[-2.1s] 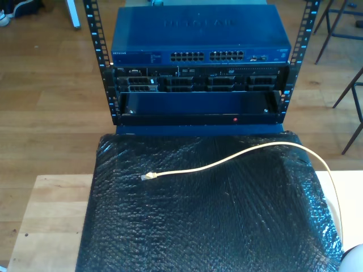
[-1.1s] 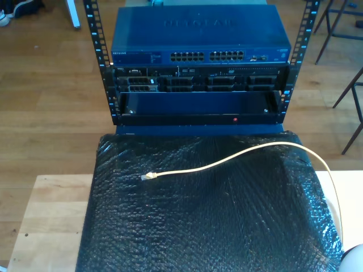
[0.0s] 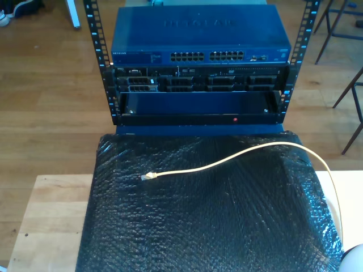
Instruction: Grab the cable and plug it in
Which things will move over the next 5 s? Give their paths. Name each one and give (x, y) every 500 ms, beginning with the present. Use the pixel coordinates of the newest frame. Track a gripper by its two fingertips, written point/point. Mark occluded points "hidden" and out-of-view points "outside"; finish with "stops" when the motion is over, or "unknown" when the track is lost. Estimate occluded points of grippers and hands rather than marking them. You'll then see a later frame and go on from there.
robot's left gripper: outside outside outside outside outside (4, 245)/outside (17, 239)/outside (29, 223)/(9, 264) (32, 215)/(13, 253) (50, 208)/(32, 245) (55, 206)/(39, 242)
robot's right gripper: outside outside outside outside outside outside outside outside/(360, 106) (315, 116)/(307, 85) (265, 118)/(256, 87) (237, 122)/(228, 91)

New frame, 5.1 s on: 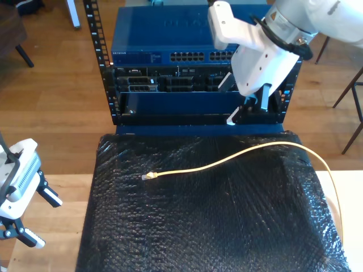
robot's left gripper: (55, 206)/(39, 241) (58, 206)/(42, 242) (63, 202)/(48, 237) (68, 199)/(54, 233) (69, 198)/(55, 231) (69, 199)/(56, 233) stops
robot's right gripper: (235, 120)/(227, 90) (232, 103)/(226, 71) (223, 103)/(218, 72) (195, 129)/(187, 99) (179, 149)/(171, 120) (169, 168)/(162, 140) (167, 182)/(160, 156) (166, 186)/(161, 165) (164, 184)/(160, 168) (162, 179)/(160, 172) (163, 174)/(162, 171)

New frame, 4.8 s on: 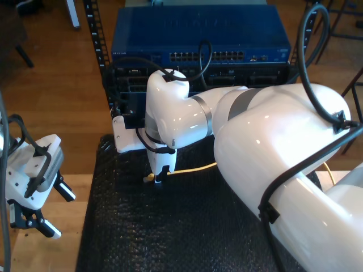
yellow ethernet cable: (257, 147) (262, 143) (294, 142) (299, 141) (298, 139) (290, 141) (277, 147) stops
robot's left gripper: (70, 200)/(57, 233) (70, 201)/(57, 233) (79, 202)/(66, 234) (89, 200)/(77, 231) (91, 201)/(79, 231) (89, 200)/(77, 231) (89, 199)/(77, 230) (91, 198)/(80, 229) (100, 177)/(91, 208) stops
robot's right gripper: (162, 178)/(161, 174) (166, 164)/(165, 160) (200, 149)/(199, 145) (226, 144)/(226, 139) (224, 125)/(224, 119) (175, 128)/(174, 123) (201, 142)/(195, 115) (266, 138)/(258, 111) (268, 127)/(259, 98) (288, 86)/(276, 55) (287, 54)/(276, 20)

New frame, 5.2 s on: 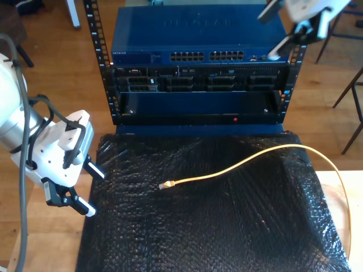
robot's left gripper: (98, 180)/(91, 211) (98, 180)/(90, 210) (97, 179)/(90, 210) (81, 180)/(75, 210) (76, 183)/(72, 212) (71, 187)/(68, 216) stops
robot's right gripper: (275, 56)/(264, 22) (235, 87)/(223, 57) (209, 114)/(199, 83) (196, 142)/(187, 112) (191, 170)/(182, 139) (188, 190)/(180, 159) (183, 201)/(174, 171) (181, 195)/(173, 169) (182, 190)/(174, 169) (181, 190)/(175, 172) (182, 190)/(176, 173)

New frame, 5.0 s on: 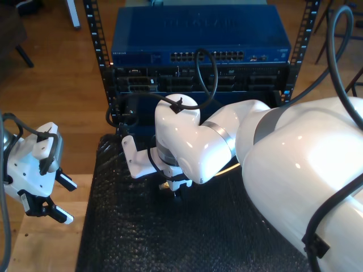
yellow ethernet cable: (277, 147) (277, 147) (277, 147) (277, 147) (277, 147) (277, 147) (277, 147) (277, 147) (277, 147) (282, 146) (296, 147)
robot's right gripper: (182, 190)/(176, 173) (182, 187)/(178, 174) (185, 185)/(181, 174) (182, 187)/(178, 175) (180, 190)/(176, 179) (180, 189)/(177, 180) (180, 189)/(177, 180) (180, 188)/(177, 179) (180, 186)/(178, 180) (183, 179)/(181, 174) (208, 162)/(207, 157)

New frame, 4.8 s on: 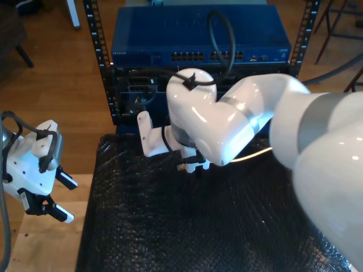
yellow ethernet cable: (289, 144) (306, 150) (313, 160) (310, 164) (306, 164) stops
robot's left gripper: (72, 189)/(69, 217) (84, 182)/(81, 210) (122, 161)/(121, 189) (156, 152)/(155, 181) (170, 132)/(169, 164) (186, 134)/(183, 167) (186, 134)/(183, 168) (187, 130)/(184, 164) (196, 114)/(193, 149) (199, 109)/(195, 145) (199, 114)/(196, 150)
robot's right gripper: (200, 165)/(199, 160) (215, 161)/(214, 155) (234, 155)/(234, 149) (229, 148)/(229, 142) (227, 142)/(227, 136) (227, 141)/(227, 135) (227, 137)/(227, 131) (227, 140)/(226, 134) (226, 143)/(226, 137) (226, 145)/(226, 139) (225, 140)/(225, 134)

